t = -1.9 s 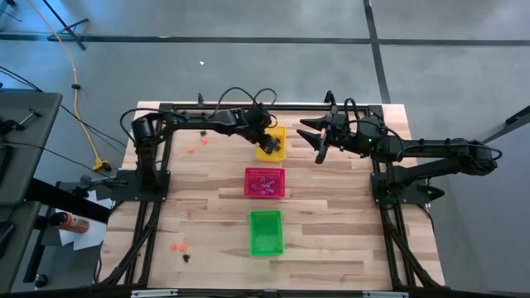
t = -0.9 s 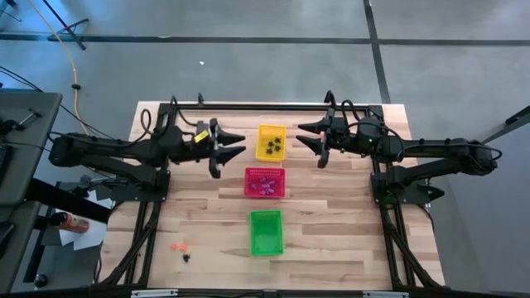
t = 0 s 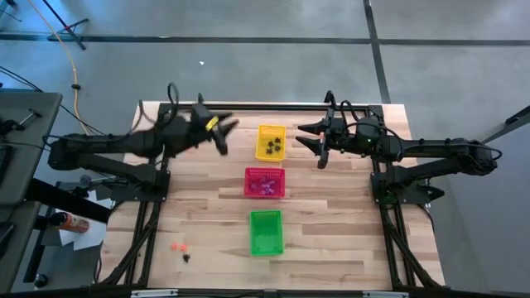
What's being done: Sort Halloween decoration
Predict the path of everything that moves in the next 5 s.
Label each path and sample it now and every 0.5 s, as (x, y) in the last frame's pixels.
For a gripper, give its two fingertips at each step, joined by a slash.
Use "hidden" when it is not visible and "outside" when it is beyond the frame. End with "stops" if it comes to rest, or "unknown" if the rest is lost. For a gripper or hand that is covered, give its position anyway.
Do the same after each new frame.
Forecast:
robot's left gripper: (233, 113)/(238, 119) (199, 106)/(206, 109) (199, 128)/(205, 131) (201, 129)/(207, 132) (204, 129)/(209, 132) (204, 129)/(209, 131) (202, 127)/(207, 130) (200, 127)/(206, 129) (196, 126)/(202, 128) (194, 132)/(199, 134) (202, 122)/(207, 124)

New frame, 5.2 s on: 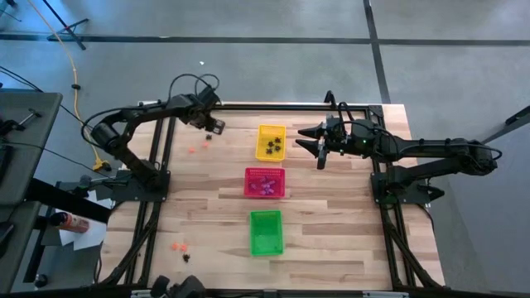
black toy spider: (209, 137) (209, 137) (209, 137) (209, 138) (209, 139) (208, 139) (207, 139) hidden (240, 137) (247, 144) (260, 138)
robot's left gripper: (204, 125)/(210, 127) (209, 133)/(214, 136) (207, 132)/(212, 134) (207, 135)/(212, 137) (207, 138)/(212, 140) (208, 138)/(211, 139) (209, 137)/(209, 137) (218, 120)/(218, 120) (242, 132)/(242, 132) (249, 153)/(249, 153) (263, 135)/(263, 135)

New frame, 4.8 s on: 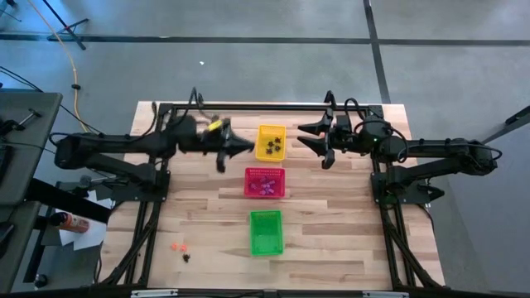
black toy spider: (252, 149) hidden hidden hidden hidden (264, 156) stops
robot's left gripper: (255, 145)/(255, 145) (272, 130)/(272, 130) (273, 145)/(273, 145) (273, 141)/(274, 146) (270, 113)/(273, 124) (250, 143)/(252, 154) (248, 153)/(248, 166) (245, 146)/(246, 159) (209, 211)/(210, 223) (193, 250)/(192, 262) (186, 252)/(187, 264)
robot's right gripper: (298, 137)/(298, 128) (298, 136)/(298, 127) (298, 136)/(298, 127) (298, 134)/(299, 125) (297, 136)/(298, 126) (297, 148)/(296, 138) (296, 152)/(296, 142) (296, 154)/(295, 144) (295, 157)/(295, 148) stops

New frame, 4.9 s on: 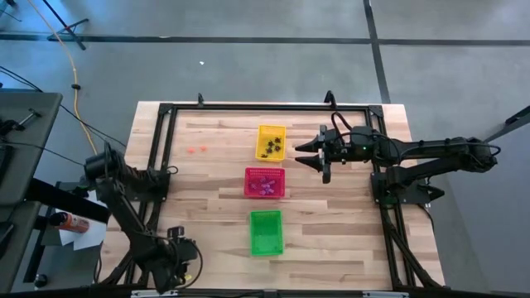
black toy spider: hidden hidden hidden hidden (225, 162) (263, 147) (274, 141) hidden hidden hidden hidden
robot's left gripper: (188, 251)/(188, 264) (187, 252)/(188, 263) (187, 254)/(187, 260) (188, 246)/(188, 252) (225, 159)/(228, 166) (268, 139)/(269, 145) (275, 144)/(275, 151) (267, 105)/(270, 109) (273, 131)/(276, 135) (269, 137)/(273, 141) (270, 129)/(276, 137)
robot's right gripper: (295, 158)/(295, 150) (295, 159)/(296, 150) (295, 159)/(296, 151) (295, 159)/(296, 151) (295, 158)/(295, 149) (296, 148)/(296, 138) stops

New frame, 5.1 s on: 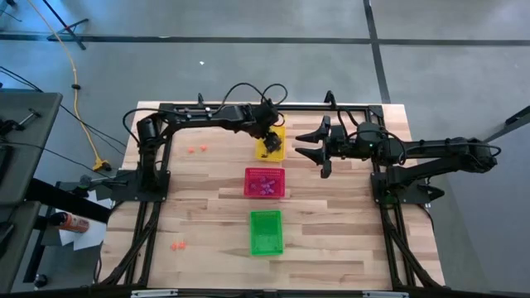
black toy spider: hidden (273, 132) hidden hidden (266, 143) stops
robot's left gripper: (268, 131)/(275, 139) (273, 129)/(276, 141) (274, 130)/(277, 142) (272, 128)/(275, 140) (262, 124)/(265, 136) (240, 131)/(242, 142) (234, 143)/(234, 157) (234, 142)/(234, 157) (220, 111)/(227, 118) (195, 137)/(201, 141) (199, 145)/(205, 149)
robot's right gripper: (295, 149)/(296, 139) (298, 128)/(302, 127) (276, 131)/(280, 131) (272, 132)/(277, 131) (272, 129)/(278, 127) (292, 132)/(295, 125) (295, 171)/(294, 160) (294, 168)/(294, 158) (295, 165)/(296, 155) stops

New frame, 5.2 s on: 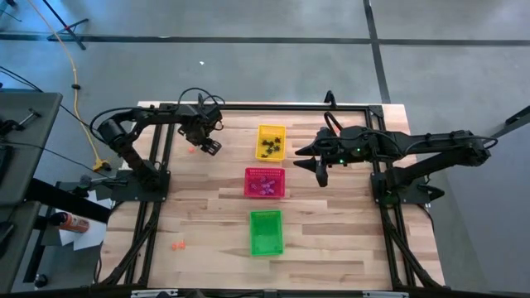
robot's left gripper: (199, 147)/(205, 151) (203, 146)/(203, 146) (204, 126)/(204, 126) (193, 144)/(199, 148) (195, 149)/(202, 154) (196, 150)/(202, 155) (204, 144)/(204, 144) (229, 127)/(229, 127) (245, 157)/(245, 157) (248, 164)/(248, 164) (255, 146)/(255, 146)
robot's right gripper: (295, 162)/(296, 154) (296, 164)/(297, 155) (296, 164)/(298, 155) (296, 163)/(298, 154) (296, 162)/(298, 154) (296, 160)/(298, 151) (296, 160)/(298, 152) (295, 157)/(298, 148) (289, 155)/(290, 145) (289, 157)/(290, 147) (295, 153)/(296, 143)

